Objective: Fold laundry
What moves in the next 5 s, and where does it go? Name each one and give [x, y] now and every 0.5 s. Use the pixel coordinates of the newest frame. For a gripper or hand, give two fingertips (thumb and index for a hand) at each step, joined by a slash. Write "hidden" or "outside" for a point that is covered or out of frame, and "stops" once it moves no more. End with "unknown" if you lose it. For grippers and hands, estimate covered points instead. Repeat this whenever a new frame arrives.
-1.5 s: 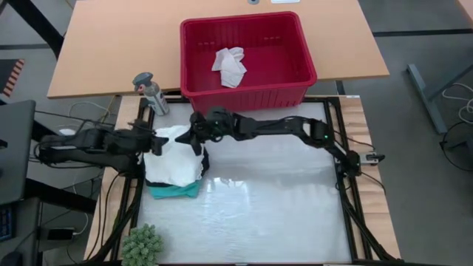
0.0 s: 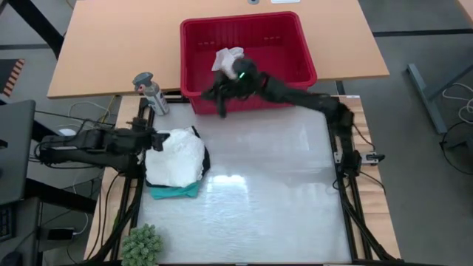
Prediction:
thin white cloth: [230, 66] [230, 66] [230, 66] [230, 66] [230, 66] [230, 66] [230, 65] [232, 64] [232, 59] [235, 52] [241, 107]
hand on the left: outside outside outside outside outside [229, 214]/[220, 206] [222, 214]/[212, 206] [217, 213]/[207, 205] [214, 215]/[202, 208] outside outside
hand on the right: outside outside [310, 245]/[317, 236] [319, 250]/[326, 243] [328, 256]/[334, 250] [336, 262]/[343, 257] [335, 263]/[342, 257] [335, 262]/[341, 256] [336, 259]/[343, 253] [349, 249]/[357, 241] [361, 240]/[370, 230]
robot's left gripper: [170, 134]/[170, 134] [167, 104]/[170, 106] [196, 62]/[202, 67] [223, 27]/[230, 32] [230, 39]/[236, 42] [229, 66]/[234, 69] [222, 74]/[227, 76] [227, 75]/[228, 75] [228, 48]/[228, 48] [228, 26]/[228, 26] [247, 91]/[247, 91]
robot's right gripper: [199, 96]/[199, 94] [229, 51]/[234, 44] [257, 36]/[264, 28] [273, 48]/[279, 40] [275, 55]/[281, 47] [275, 55]/[281, 48] [274, 57]/[279, 49] [274, 53]/[279, 45] [273, 51]/[279, 43] [281, 41]/[288, 32] [292, 34]/[299, 26]

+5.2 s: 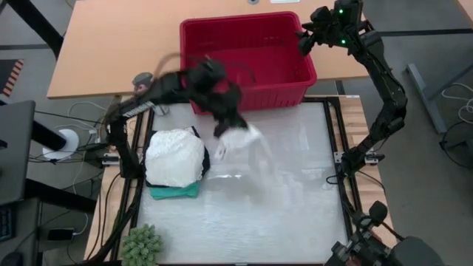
thin white cloth: [242, 145] [248, 162] [253, 179] [258, 197] [258, 197] [258, 197] [257, 197] [256, 199] [263, 178] [268, 164] [269, 163]
robot's left gripper: [248, 129]/[248, 129] [255, 203]/[255, 203] [253, 185]/[254, 187] [251, 187]/[250, 193] [225, 162]/[227, 173] [223, 168]/[225, 179] [222, 172]/[224, 184] [222, 172]/[224, 185] [216, 165]/[221, 177] [240, 167]/[248, 173] [241, 158]/[250, 163]
robot's right gripper: [293, 34]/[301, 26] [291, 49]/[298, 42] [289, 60]/[294, 54] [292, 118]/[291, 110] [272, 177]/[268, 167] [244, 204]/[240, 196] [246, 196]/[243, 190] [245, 184]/[245, 183] [259, 151]/[260, 147] [270, 147]/[274, 137] [286, 146]/[290, 136]

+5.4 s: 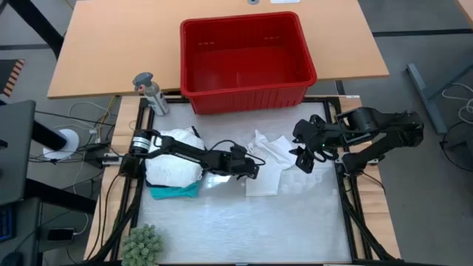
thin white cloth: [269, 163] [270, 164] [263, 180] [246, 190] [248, 173] [252, 158] [261, 147] [264, 134] [246, 115] [244, 116] [243, 114]
robot's left gripper: [242, 160]/[251, 165] [248, 169]/[249, 169] [244, 179]/[244, 179] [235, 181]/[235, 181] [238, 155]/[238, 155] [242, 153]/[242, 153] [259, 138]/[259, 138] [259, 105]/[259, 105] [243, 89]/[243, 89] [238, 84]/[237, 84] [239, 81]/[239, 81]
robot's right gripper: [289, 152]/[293, 142] [291, 152]/[294, 142] [285, 146]/[286, 135] [264, 168]/[262, 158] [252, 166]/[255, 154] [245, 168]/[249, 158] [269, 169]/[274, 159] [275, 172]/[280, 161] [265, 169]/[272, 159] [238, 158]/[243, 148] [236, 146]/[243, 137]

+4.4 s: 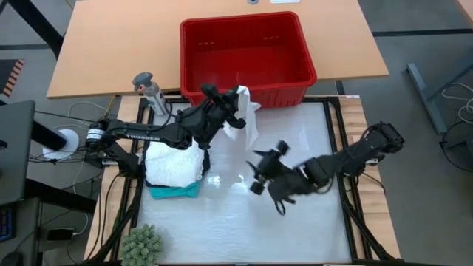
thin white cloth: [244, 117] [243, 114] [242, 112] [247, 109] [248, 108] [250, 107] [250, 107] [251, 109] [252, 111] [258, 121] [265, 133]
robot's left gripper: [237, 84]/[237, 84] [238, 81]/[238, 81] [239, 79]/[239, 79] [240, 80]/[240, 80] [242, 81]/[242, 81] [246, 83]/[246, 83] [244, 80]/[244, 80] [248, 83]/[248, 83] [248, 83]/[248, 83] [250, 84]/[250, 84] [266, 120]/[266, 120]
robot's right gripper: [246, 160]/[253, 150] [236, 147]/[242, 138] [221, 164]/[226, 155] [237, 136]/[245, 129] [249, 134]/[257, 127] [246, 129]/[254, 123] [244, 123]/[245, 123] [254, 132]/[255, 130] [247, 130]/[255, 120] [250, 121]/[251, 121] [267, 149]/[267, 149]

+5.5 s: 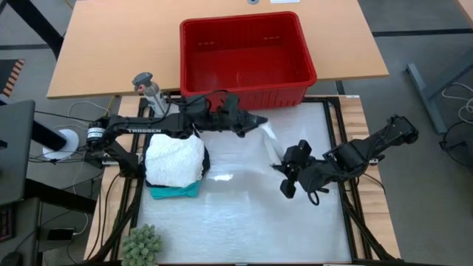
thin white cloth: [271, 145] [271, 150] [271, 190] [281, 207] [292, 219] [289, 224] [276, 224] [256, 194] [243, 163] [241, 151] [239, 146]
robot's left gripper: [268, 119]/[268, 118] [267, 125]/[266, 125] [262, 108]/[262, 96] [257, 108]/[259, 106] [241, 138]/[244, 145] [236, 137]/[239, 141] [228, 151]/[229, 158] [220, 160]/[222, 170] [220, 150]/[225, 161] [227, 146]/[234, 158] [227, 153]/[236, 163]
robot's right gripper: [273, 167]/[274, 166] [273, 171]/[273, 171] [274, 177]/[274, 176] [295, 219]/[295, 219] [316, 222]/[316, 222] [259, 202]/[259, 202] [295, 205]/[295, 204] [267, 173]/[267, 173] [263, 154]/[264, 154] [257, 148]/[257, 147] [248, 138]/[249, 137]

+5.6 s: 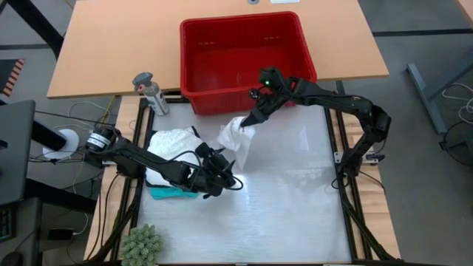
thin white cloth: [237, 140] [237, 142] [238, 144] [238, 146] [245, 151] [253, 156] [259, 128] [251, 151] [255, 162] [256, 157] [252, 115]
robot's left gripper: [226, 148]/[235, 159] [230, 143]/[239, 154] [230, 141]/[237, 148] [232, 151]/[232, 151] [219, 144]/[219, 144] [226, 132]/[226, 132] [234, 111]/[234, 111] [230, 152]/[230, 152] [223, 191]/[223, 191] [231, 136]/[231, 136] [227, 103]/[228, 103]
robot's right gripper: [241, 126]/[241, 126] [239, 126]/[239, 125] [239, 128]/[239, 127] [245, 133]/[246, 133] [271, 151]/[272, 151] [280, 135]/[280, 134] [287, 111]/[288, 111] [285, 142]/[285, 142] [289, 185]/[289, 184] [283, 130]/[283, 130] [279, 104]/[279, 103]

